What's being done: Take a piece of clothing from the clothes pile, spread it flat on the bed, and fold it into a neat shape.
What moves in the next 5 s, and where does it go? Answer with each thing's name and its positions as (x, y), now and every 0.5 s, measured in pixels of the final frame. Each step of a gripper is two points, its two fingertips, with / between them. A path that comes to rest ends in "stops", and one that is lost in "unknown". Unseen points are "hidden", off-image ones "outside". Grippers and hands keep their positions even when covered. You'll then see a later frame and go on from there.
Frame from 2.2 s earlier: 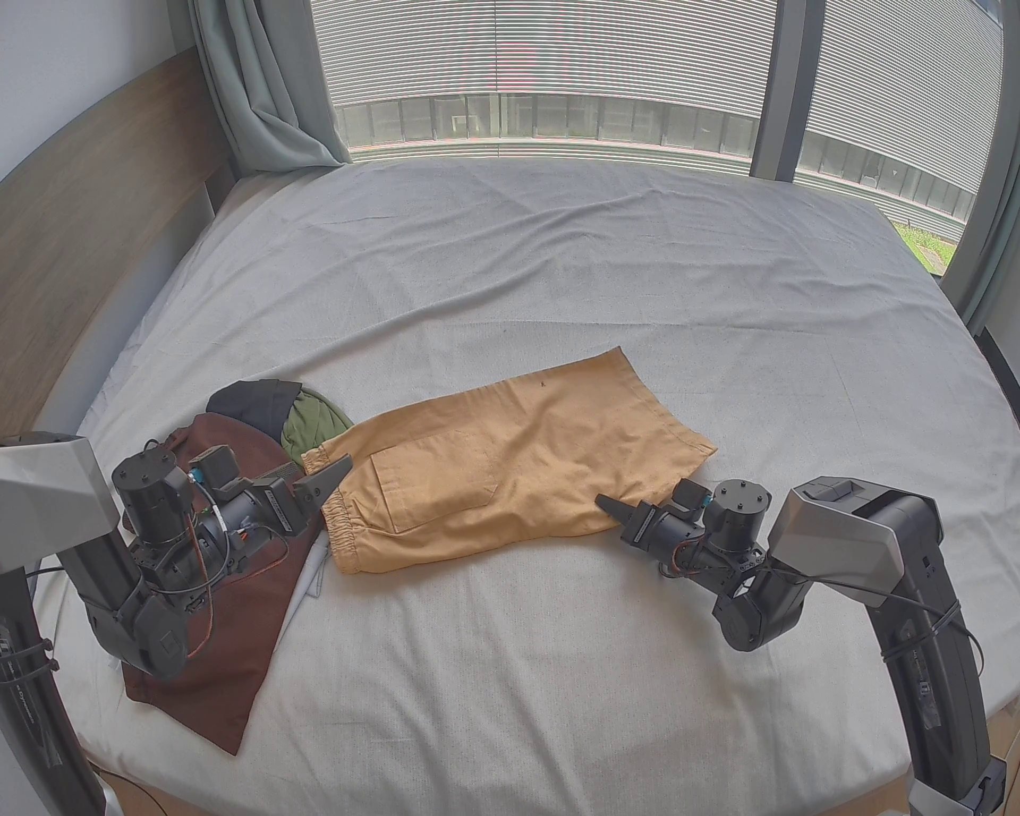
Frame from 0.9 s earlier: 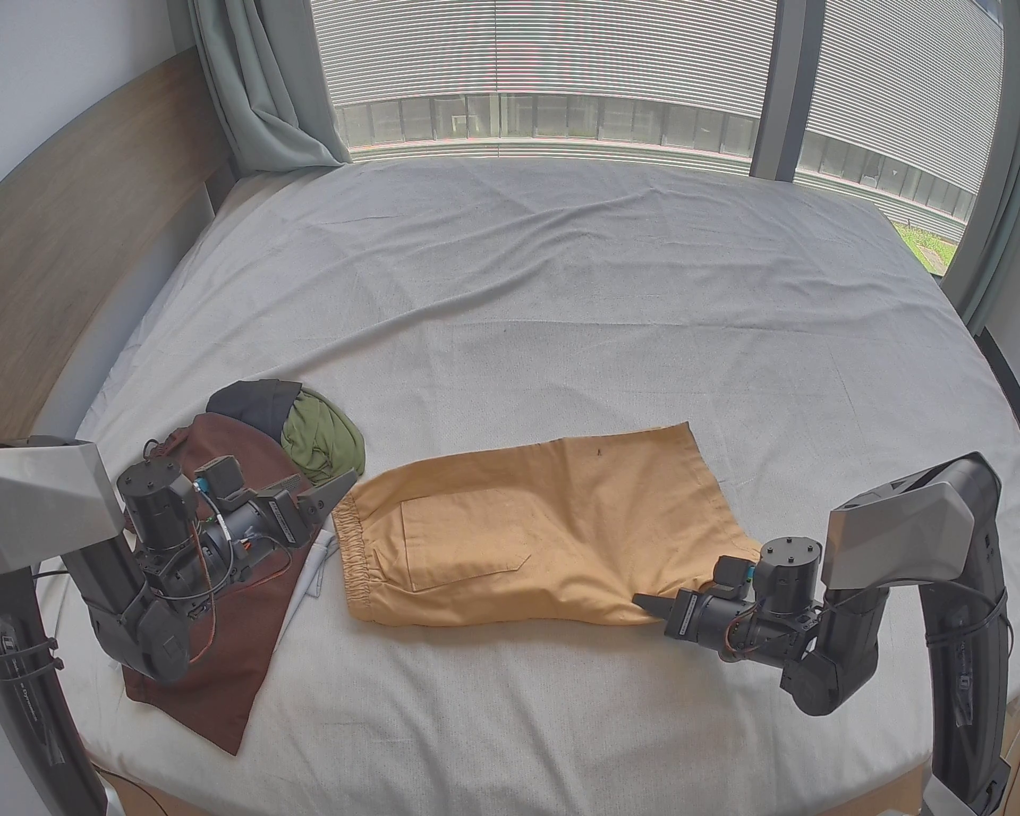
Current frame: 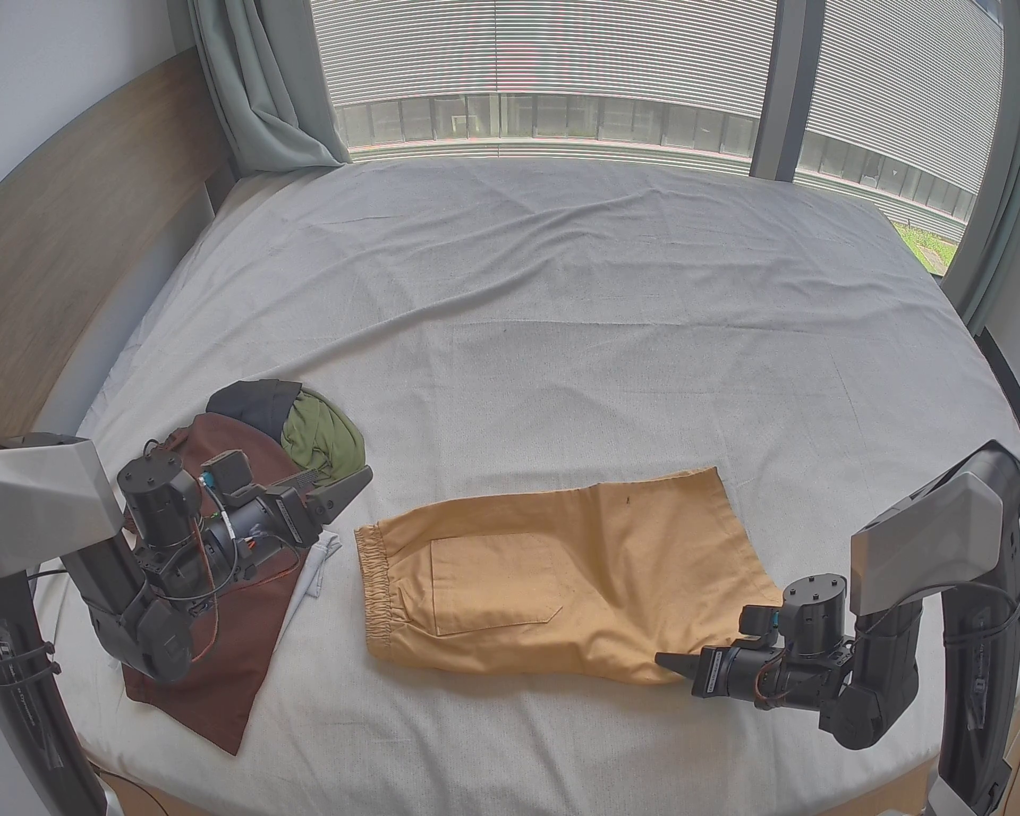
robot's left gripper: (318, 475)/(369, 475) (318, 480)/(369, 482) (321, 480)/(371, 485) (323, 484)/(373, 493) (328, 492)/(379, 506) (330, 497)/(380, 511) (334, 532)/(384, 545) (343, 572)/(392, 583) (353, 606)/(403, 616) (373, 640)/(420, 641) (394, 637)/(438, 617)
robot's right gripper: (659, 655)/(676, 655) (630, 713)/(683, 702) (624, 693)/(672, 671) (634, 599)/(675, 578) (680, 482)/(716, 480) (692, 454)/(728, 458) (684, 472)/(724, 470) (680, 482)/(720, 479) (675, 496)/(716, 492) (672, 504)/(713, 499) (670, 510)/(712, 504)

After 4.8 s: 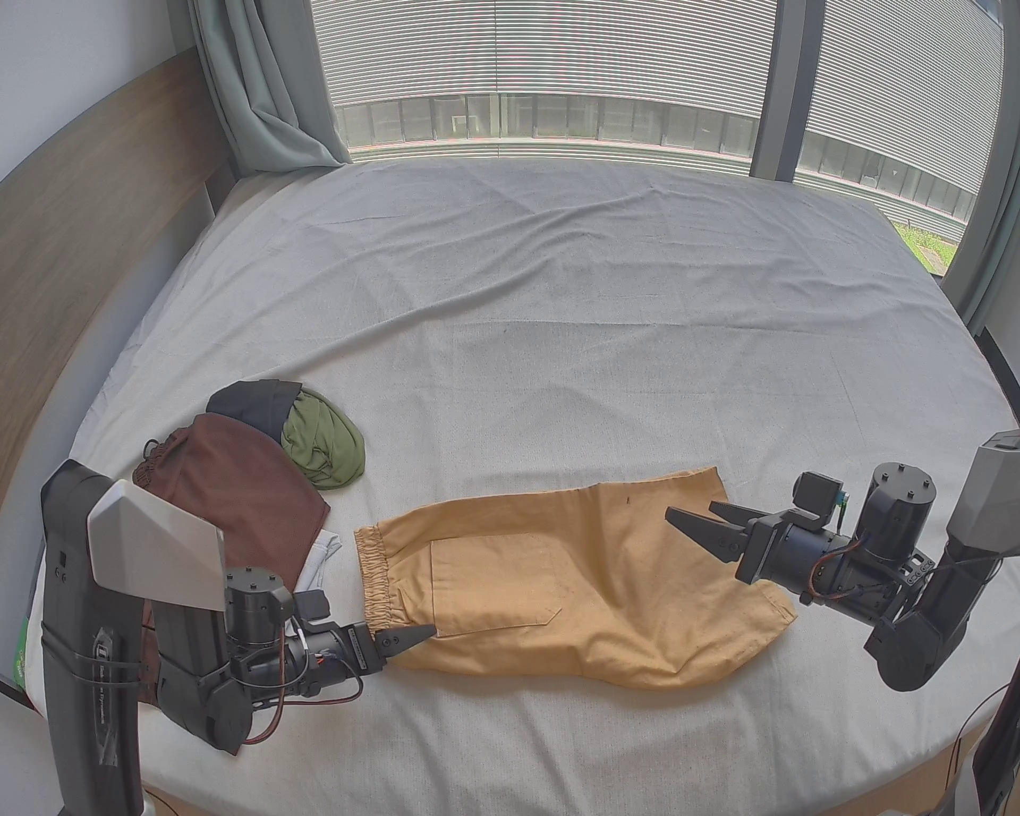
tan shorts: (577, 583) (577, 583) (577, 582) (574, 582) (553, 582) (540, 585) (520, 587) (520, 587) (528, 588) (535, 590) (550, 588)
robot's left gripper: (387, 644)/(434, 633) (396, 619)/(441, 596) (414, 607)/(419, 604) (402, 602)/(409, 600) (368, 585)/(375, 584) (354, 587)/(360, 587) (329, 574)/(334, 573) (330, 571)/(336, 571) (348, 573)/(353, 573) (384, 562)/(390, 563) (425, 544)/(432, 545)
robot's right gripper: (670, 509)/(712, 503) (669, 512)/(712, 505) (668, 516)/(711, 509) (667, 523)/(710, 515) stops

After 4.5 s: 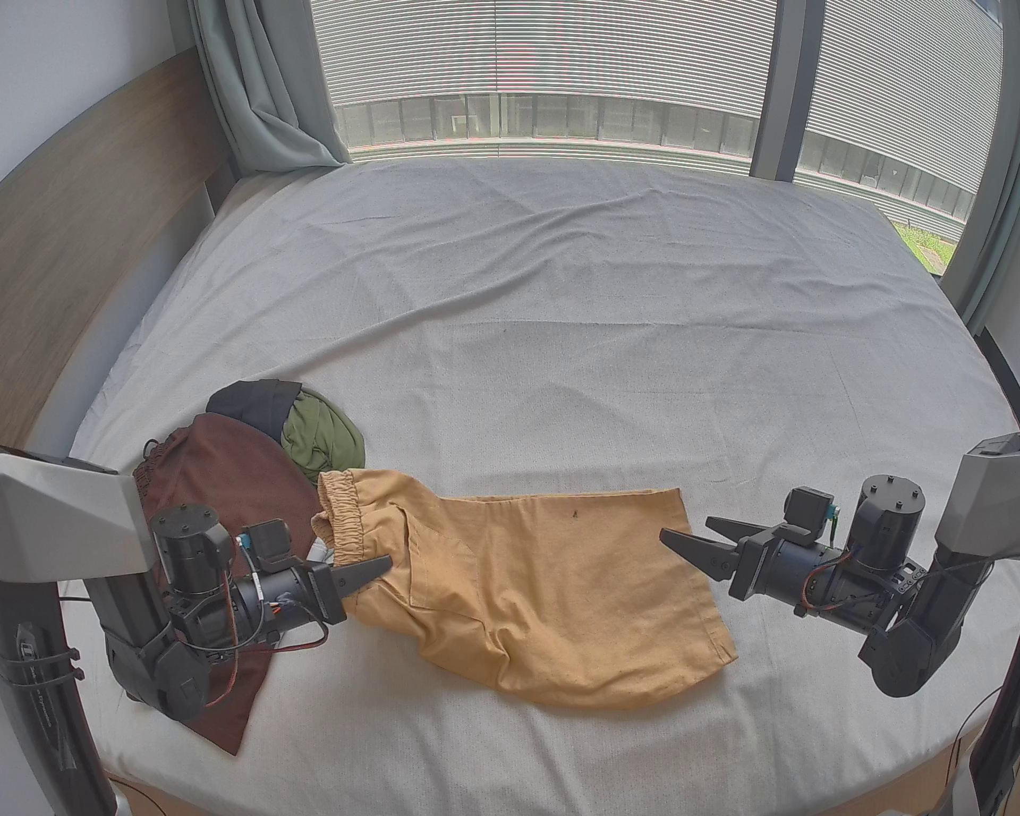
tan shorts: (535, 590) (550, 588) (564, 587) (576, 587) (589, 587) (603, 592) (608, 599) stops
robot's left gripper: (384, 562)/(390, 563) (425, 544)/(432, 545) (467, 543)/(474, 544) (502, 550)/(509, 551) (535, 553)/(542, 554) (592, 571)/(599, 571) (602, 590)/(609, 591) (586, 589)/(637, 593) (567, 587)/(621, 599) (525, 572)/(579, 583) (448, 566)/(505, 591)
robot's right gripper: (664, 531)/(709, 519) (665, 528)/(710, 516) (665, 526)/(710, 514) (666, 523)/(711, 511) (673, 504)/(717, 494) (685, 484)/(728, 477) (690, 475)/(732, 469) (690, 474)/(733, 468) (688, 481)/(731, 474) (660, 546)/(705, 534) (641, 597)/(688, 581)

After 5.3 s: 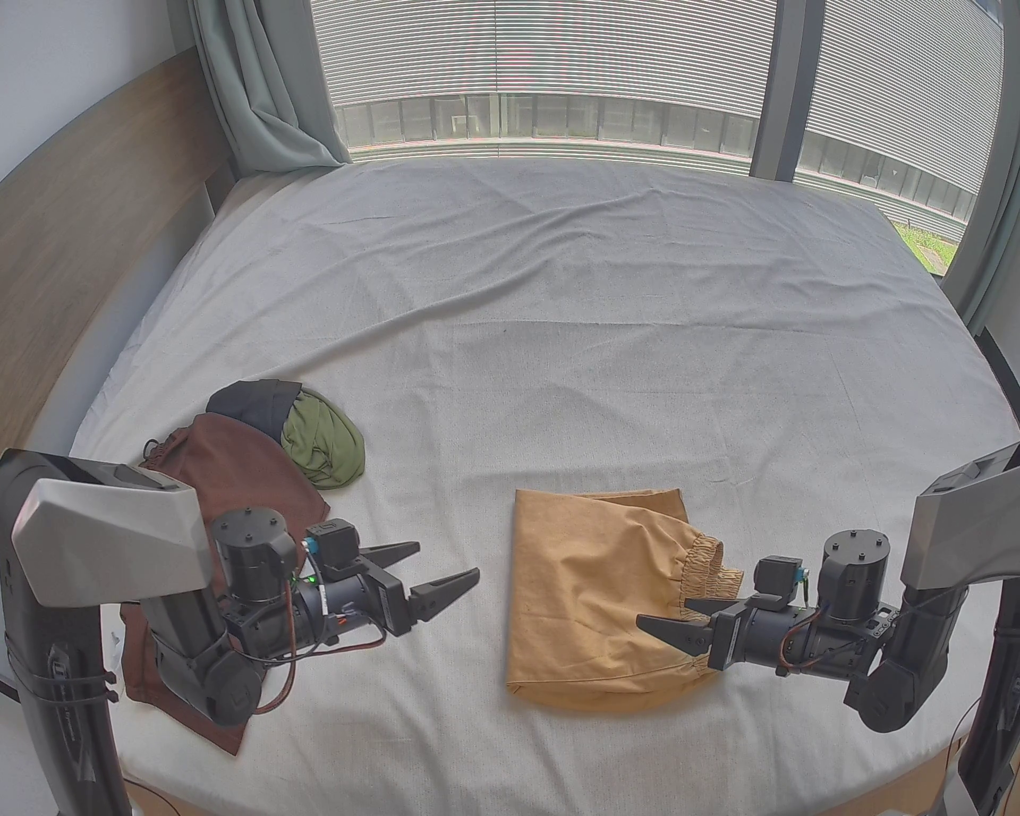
robot's left gripper: (419, 549)/(476, 576) (375, 553)/(427, 582) stops
robot's right gripper: (640, 616)/(687, 599) (641, 660)/(688, 638) (640, 696)/(688, 671) (655, 657)/(703, 635) (664, 579)/(712, 565) (667, 584)/(715, 572) (687, 633)/(733, 607) (688, 665)/(734, 640) (675, 662)/(721, 645) (645, 655)/(689, 647) (655, 653)/(680, 649)

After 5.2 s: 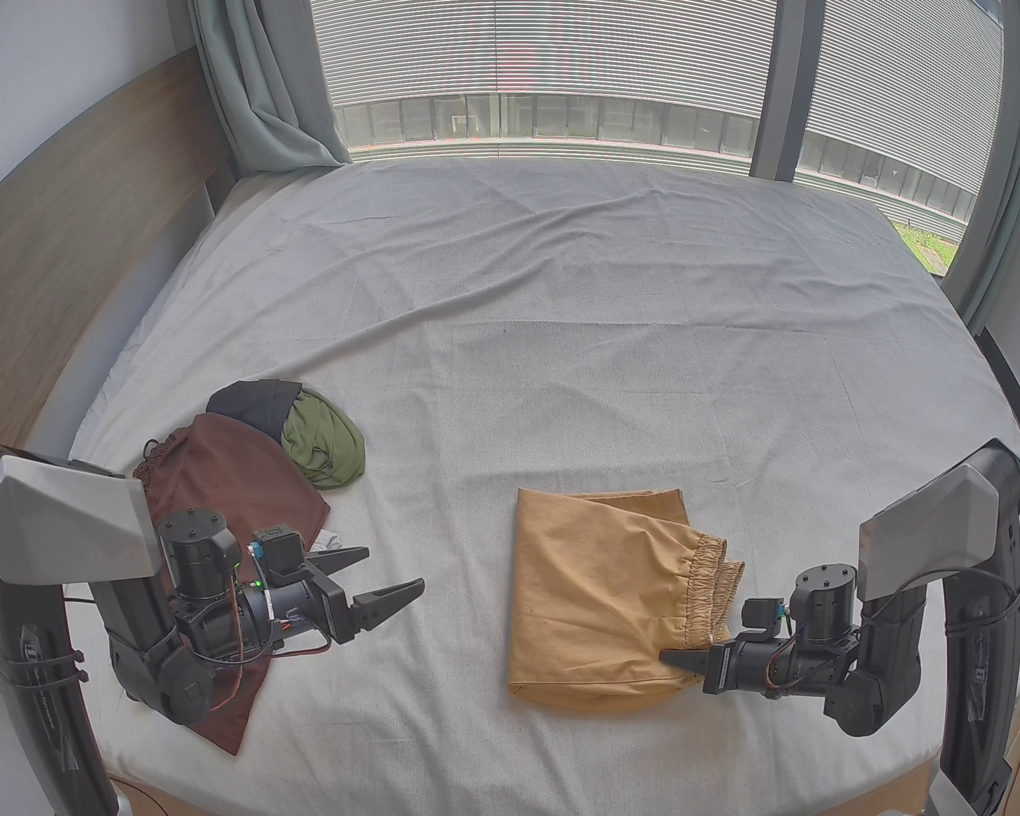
tan shorts: (615, 601) (610, 599) (602, 591) (593, 560) (584, 529) (575, 497) (569, 457) (563, 418) (556, 378) (551, 383) (552, 357)
robot's left gripper: (369, 554)/(421, 586) (366, 548)/(419, 584) (352, 525)/(407, 573) stops
robot's right gripper: (663, 652)/(671, 651) (649, 645)/(658, 642) (634, 623)/(643, 619) (629, 579)/(636, 576) (621, 536)/(627, 533) (617, 469)/(621, 468) (611, 403)/(614, 405) (593, 351)/(597, 355) (583, 341)/(588, 346) (574, 359)/(579, 363) (582, 319)/(586, 324)

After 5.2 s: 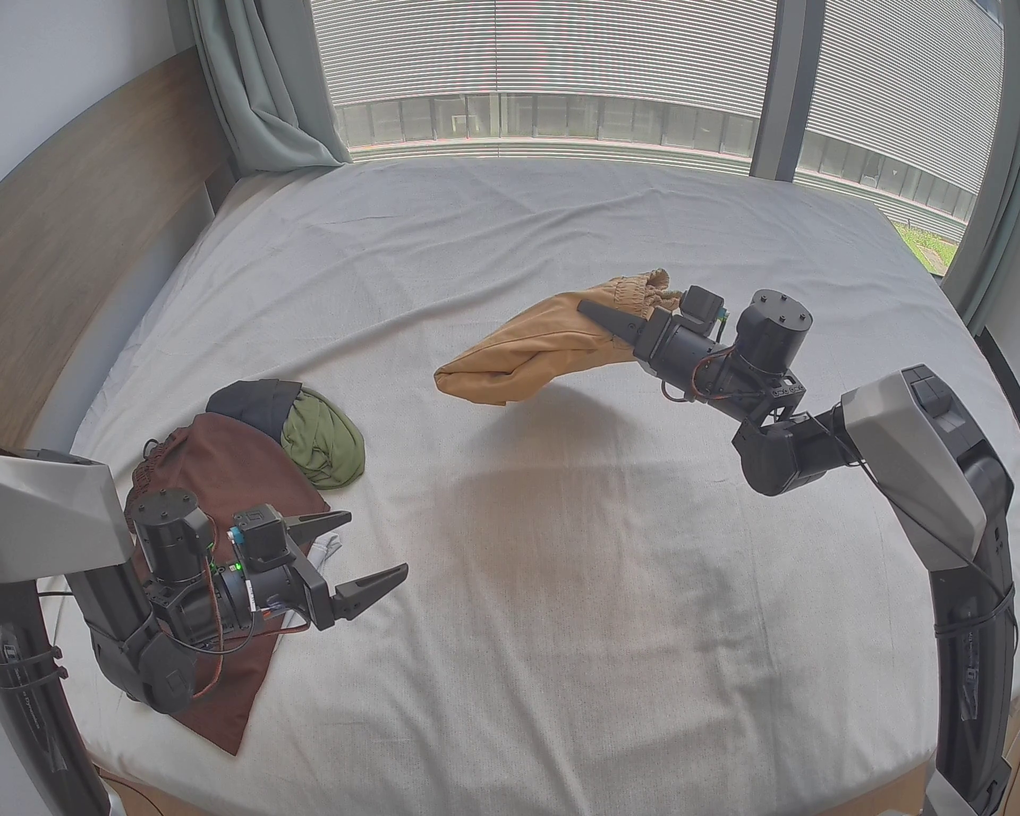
tan shorts: (555, 338) (549, 393) (548, 433) (553, 446) stops
robot's right gripper: (582, 304)/(587, 309) (568, 363)/(573, 367) (585, 440)/(591, 442) (583, 478)/(593, 481) (579, 506)/(609, 515) (564, 557)/(598, 556) (540, 502)/(571, 503) (559, 418)/(586, 428) (572, 441)/(599, 451) (578, 463)/(605, 472) (594, 426)/(621, 433)

